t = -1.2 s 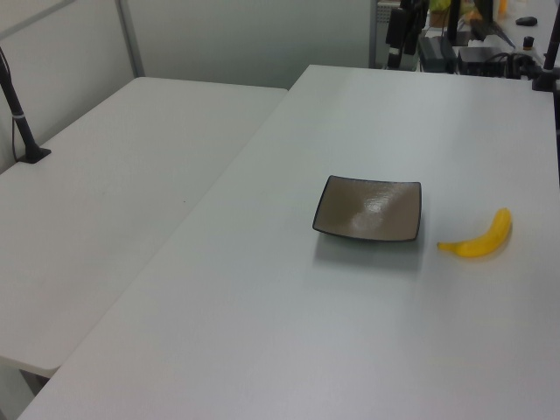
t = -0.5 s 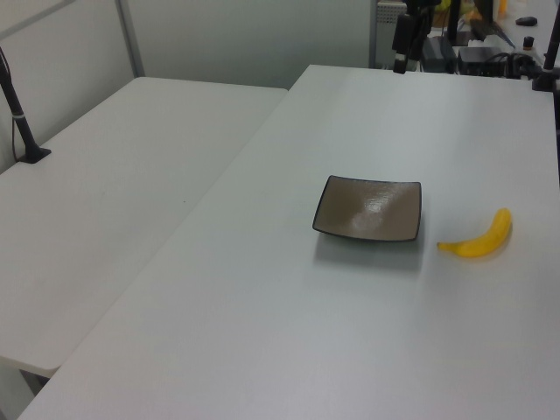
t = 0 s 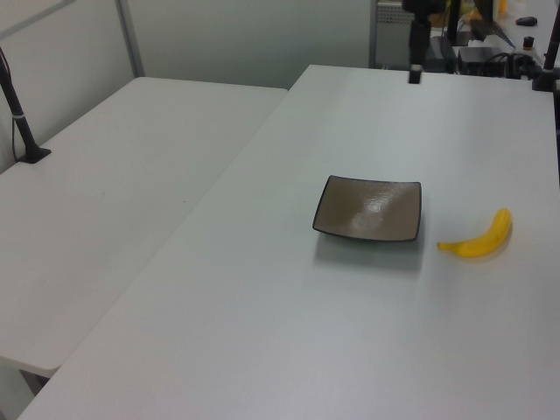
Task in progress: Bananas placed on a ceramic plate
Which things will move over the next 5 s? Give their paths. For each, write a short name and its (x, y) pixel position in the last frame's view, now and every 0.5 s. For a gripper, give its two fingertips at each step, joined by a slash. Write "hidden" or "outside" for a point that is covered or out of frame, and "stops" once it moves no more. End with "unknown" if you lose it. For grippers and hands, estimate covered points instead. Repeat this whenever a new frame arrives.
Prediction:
yellow banana: (485, 241) (485, 241) (485, 241) (485, 241) (485, 241) (485, 241) (486, 242) (487, 244) (483, 240) (479, 234) (456, 177)
gripper: (415, 69)/(414, 84) (447, 79)/(478, 90) (482, 120)/(522, 128) (474, 163)/(513, 175) (476, 201)/(515, 216) (475, 220)/(514, 235) (478, 236)/(505, 247) (484, 241)/(501, 248) (486, 242)/(499, 247) (479, 233)/(493, 239) (460, 176)/(473, 181)

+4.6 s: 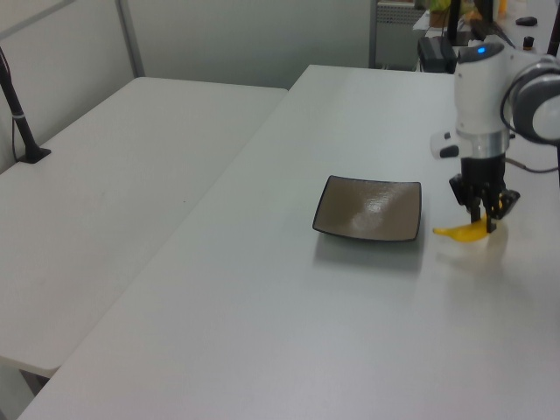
yellow banana: (476, 227) (452, 167) (424, 152) (388, 171) (372, 188) (364, 202) (366, 212) (368, 218) stops
gripper: (477, 228)/(491, 233) (455, 165)/(468, 171) (429, 149)/(441, 154) (389, 169)/(400, 174) (372, 187)/(382, 194) (366, 202)/(377, 208) (366, 205)/(376, 211) (361, 200)/(382, 212) (357, 170)/(375, 190) (389, 102)/(399, 119) (431, 60)/(428, 73)

